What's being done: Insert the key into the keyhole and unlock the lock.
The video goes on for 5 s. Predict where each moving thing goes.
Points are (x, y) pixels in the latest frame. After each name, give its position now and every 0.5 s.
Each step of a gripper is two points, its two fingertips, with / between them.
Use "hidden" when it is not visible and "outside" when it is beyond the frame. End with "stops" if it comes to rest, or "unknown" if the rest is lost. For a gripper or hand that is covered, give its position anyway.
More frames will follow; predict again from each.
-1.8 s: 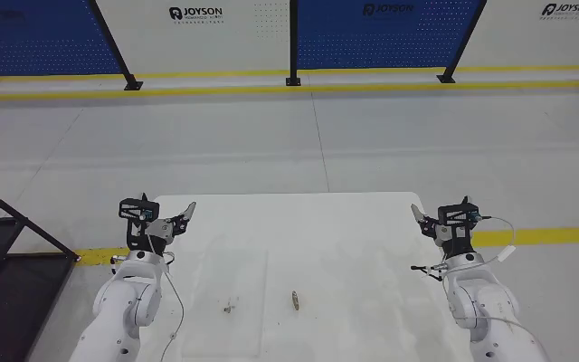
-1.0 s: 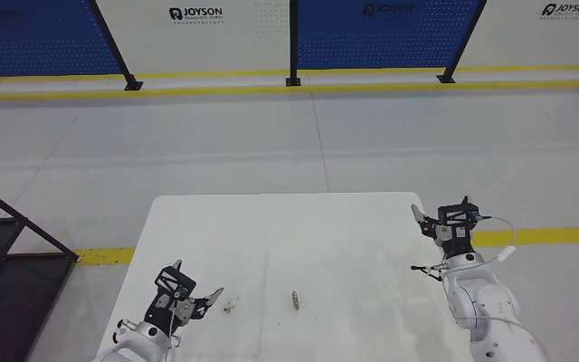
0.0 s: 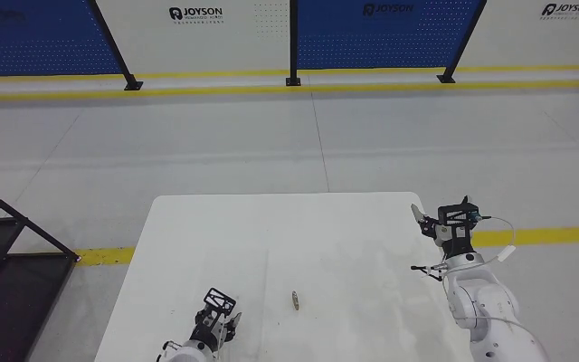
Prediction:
small metal key: (228, 309) hidden hidden hidden hidden (228, 293) stops
brass padlock: (295, 300) (295, 300) (295, 300) (295, 300) (295, 300) (295, 300) (295, 300) (295, 300) (295, 300) (297, 288) (301, 267)
robot's left gripper: (211, 298)/(244, 319) (216, 299)/(239, 313) (224, 302)/(236, 310) (226, 304)/(232, 307) (227, 302)/(228, 302) (233, 290)/(233, 290) (225, 291)/(225, 291) stops
robot's right gripper: (409, 206)/(468, 199) (409, 206)/(468, 199) (409, 206)/(468, 199) (409, 206)/(468, 199) (409, 206)/(468, 199) (409, 206)/(468, 199) (343, 265)/(386, 235) (289, 327)/(318, 281) (278, 320)/(306, 283) (288, 299)/(291, 295) (295, 264)/(296, 263)

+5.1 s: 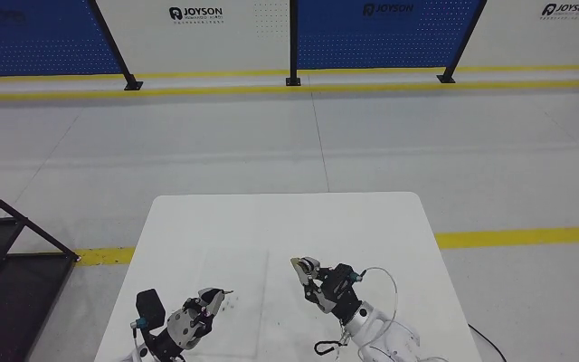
small metal key: (225, 292) (225, 292) (219, 283) (232, 276) (239, 278) (246, 280) (250, 281) stops
brass padlock: (301, 264) (307, 263) (298, 266) (276, 279) (275, 278) (275, 277) (273, 276) stops
robot's left gripper: (225, 291)/(225, 291) (225, 291)/(225, 291) (214, 282)/(214, 282) (225, 273)/(225, 274) (233, 274)/(233, 274) (241, 277)/(241, 278) (245, 278)/(244, 279) (246, 278)/(246, 279) (248, 273)/(243, 286) (246, 276)/(245, 281) (246, 279)/(246, 279)
robot's right gripper: (296, 262)/(297, 261) (302, 260)/(303, 259) (292, 262)/(293, 260) (272, 275)/(272, 273) (277, 269)/(277, 267) (274, 269)/(274, 268) (269, 272)/(269, 270) (262, 274)/(263, 273) stops

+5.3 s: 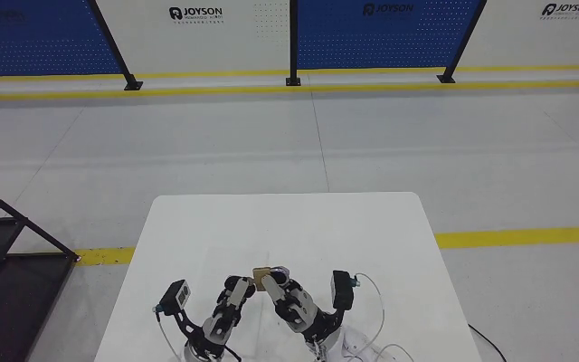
small metal key: (253, 281) (257, 284) (259, 289) stops
robot's left gripper: (247, 278)/(247, 279) (251, 284)/(252, 284) (253, 291)/(254, 291) (254, 290)/(255, 291) (254, 288)/(258, 302) (256, 288)/(256, 300) (260, 288)/(260, 292) stops

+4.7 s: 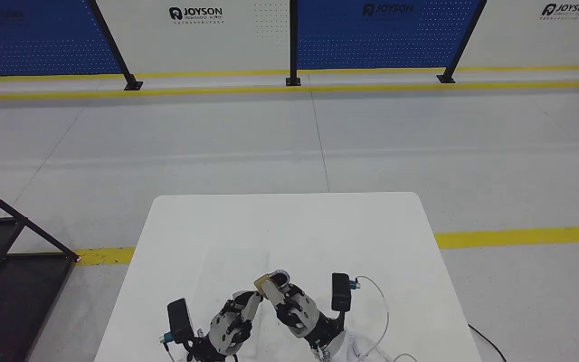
small metal key: (261, 291) (260, 290) (260, 290) (259, 291) (260, 292) (260, 293) (256, 298) (249, 307) (240, 310) (232, 313) (231, 312)
brass padlock: (270, 283) (270, 283) (270, 283) (270, 284) (271, 284) (273, 283) (267, 288) (257, 297) (246, 299) (234, 299) (234, 299)
robot's left gripper: (259, 292)/(259, 293) (257, 290)/(258, 290) (258, 290)/(259, 291) (260, 295)/(260, 295) (257, 295)/(258, 296) (258, 299)/(259, 300) (225, 283)/(265, 320) (209, 272)/(221, 322) (169, 270)/(195, 306) (170, 271)/(200, 305) (170, 271)/(200, 305)
robot's right gripper: (263, 279)/(263, 278) (262, 279)/(263, 278) (262, 279)/(263, 278) (263, 279)/(263, 278) (263, 279)/(264, 278) (264, 279)/(265, 278) (268, 276)/(269, 275) (251, 292)/(252, 291) (228, 311)/(229, 310) (223, 303)/(224, 303) (209, 311)/(243, 290)

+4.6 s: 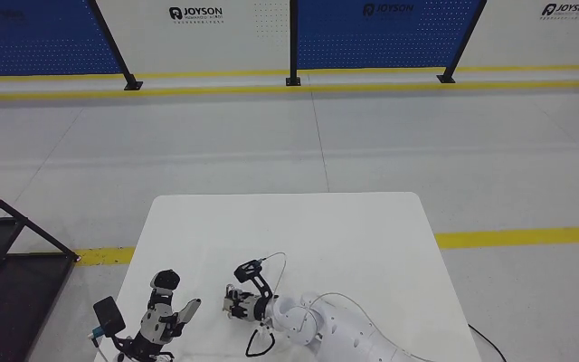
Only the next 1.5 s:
robot's right gripper: (221, 303)/(226, 301) (209, 311)/(246, 287) (249, 312)/(285, 276) (272, 316)/(307, 277)

